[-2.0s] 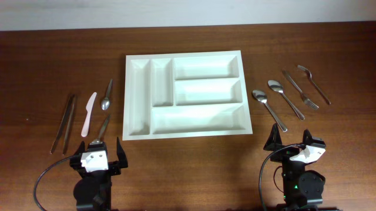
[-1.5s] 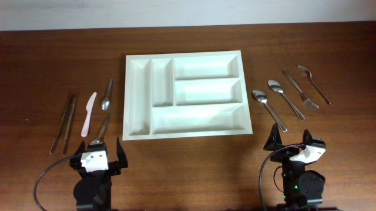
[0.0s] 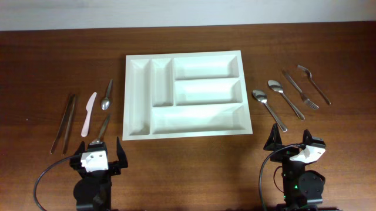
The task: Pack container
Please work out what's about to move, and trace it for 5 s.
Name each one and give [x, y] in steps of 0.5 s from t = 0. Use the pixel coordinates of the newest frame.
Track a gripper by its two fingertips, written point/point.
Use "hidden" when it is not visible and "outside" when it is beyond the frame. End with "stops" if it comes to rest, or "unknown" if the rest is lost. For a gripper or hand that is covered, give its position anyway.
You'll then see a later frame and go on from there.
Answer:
large metal spoon: [269, 110] [269, 110] [269, 110] [269, 110] [269, 110] [269, 110] [269, 110] [270, 109] [270, 93] [245, 67] [215, 83]
robot's right gripper: [276, 125]/[305, 130] [276, 125]/[305, 130] [290, 116]/[319, 122] [309, 30]/[349, 34] [265, 78]/[290, 76] [264, 97]/[277, 92] [261, 110]/[272, 105] [261, 104]/[271, 100] [266, 98]/[266, 98] [248, 52]/[248, 52] [207, 85]/[207, 85]

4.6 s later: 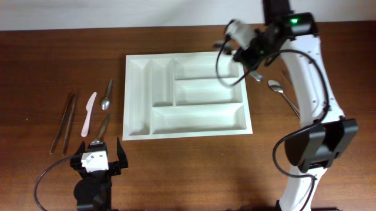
large metal spoon: [239, 61] [209, 88] [206, 93] stops
large metal spoon: [286, 99] hidden hidden hidden [286, 99] [286, 99] [286, 99] [281, 101] [280, 65] [228, 63] [203, 71]
robot's right gripper: [234, 59]/[234, 59] [207, 88]/[207, 88] [202, 92]/[202, 91] [212, 88]/[219, 72] [280, 75]/[295, 67] [281, 93]/[295, 87] [274, 104]/[287, 98] [280, 100]/[280, 100] [277, 63]/[277, 63] [212, 77]/[212, 77] [205, 88]/[206, 78]

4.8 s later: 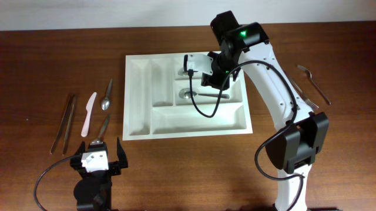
metal fork: [300, 91] hidden hidden [300, 91] [300, 91] [298, 91] [271, 59] [239, 61] [211, 84] [204, 83] [203, 76]
robot's right gripper: [203, 84]/[203, 84] [224, 81]/[233, 65] [293, 72]/[315, 63] [305, 92]/[322, 88] [295, 100]/[307, 97] [300, 98]/[300, 98] [278, 57]/[278, 57] [216, 73]/[216, 73] [215, 93]/[215, 93] [212, 68]/[212, 68] [208, 69]/[216, 56]

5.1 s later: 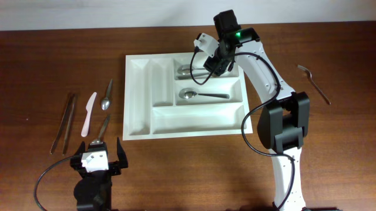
curved metal fork: [314, 84] [314, 84] [314, 84] [313, 81] [305, 66] [297, 51] [236, 54] [214, 74] [213, 89] [214, 98] [213, 101]
robot's right gripper: [209, 69]/[218, 55] [287, 53]/[304, 45] [310, 71]/[327, 67] [298, 82]/[313, 78] [303, 79]/[303, 79] [298, 47]/[298, 47] [222, 49]/[222, 49] [203, 73]/[203, 73] [206, 92]/[206, 92] [205, 97]/[205, 97] [197, 94]/[205, 82]

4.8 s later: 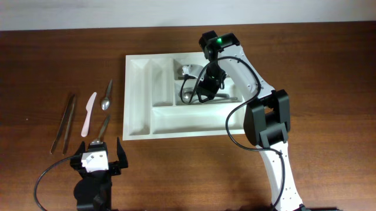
robot's left gripper: [85, 143]/[117, 139] [85, 143]/[117, 139] [85, 143]/[117, 139] [83, 142]/[116, 137] [62, 130]/[101, 124] [65, 106]/[101, 105] [79, 108]/[108, 112] [90, 113]/[115, 119] [99, 122]/[116, 125] [107, 127]/[107, 127] [102, 124]/[102, 124]
robot's right gripper: [201, 101]/[206, 92] [208, 53]/[231, 41] [292, 33]/[323, 35] stops

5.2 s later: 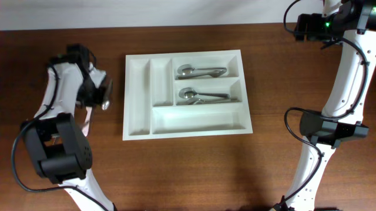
small metal teaspoon: [92, 113] [135, 89] [161, 78] [163, 86] [164, 89] stops
small metal teaspoon: [107, 96] hidden hidden hidden hidden [107, 96] [107, 96] [107, 96] [107, 96] [107, 94] [99, 77]
robot's left gripper: [96, 107]/[96, 107] [146, 69]/[146, 69] [163, 62]/[163, 62] [154, 76]/[174, 75] [104, 77]/[133, 80] [76, 72]/[104, 74] [78, 70]/[102, 71] [94, 91]/[114, 93] [101, 96]/[115, 96] [109, 96]/[109, 96] [104, 68]/[104, 68]

